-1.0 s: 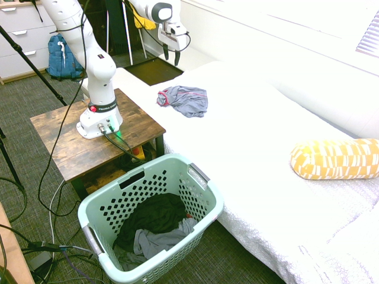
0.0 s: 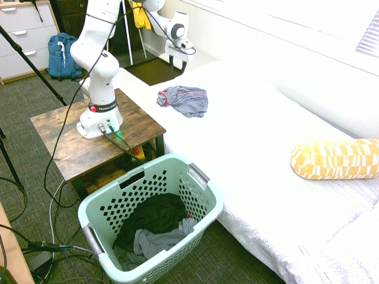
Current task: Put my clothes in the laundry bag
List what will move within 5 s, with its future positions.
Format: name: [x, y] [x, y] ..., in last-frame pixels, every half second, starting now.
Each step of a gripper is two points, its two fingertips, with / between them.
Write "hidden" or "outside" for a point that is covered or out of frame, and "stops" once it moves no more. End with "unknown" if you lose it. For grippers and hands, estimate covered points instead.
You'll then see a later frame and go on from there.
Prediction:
gray shirt with red trim: [185, 101] [185, 101] [185, 101] [185, 102] [186, 100] [189, 89] [184, 66] [168, 86] [149, 131] [135, 157] [137, 174]
robot gripper with black fingers: [172, 70]/[182, 74] [172, 84]/[181, 88] [173, 91]/[181, 95] [174, 95]/[180, 98] [178, 92]/[182, 94] [186, 71]/[190, 74] [185, 38]/[189, 41] [170, 51]/[175, 55] [151, 103]/[156, 107] [134, 130]/[140, 134] [130, 133]/[139, 137]

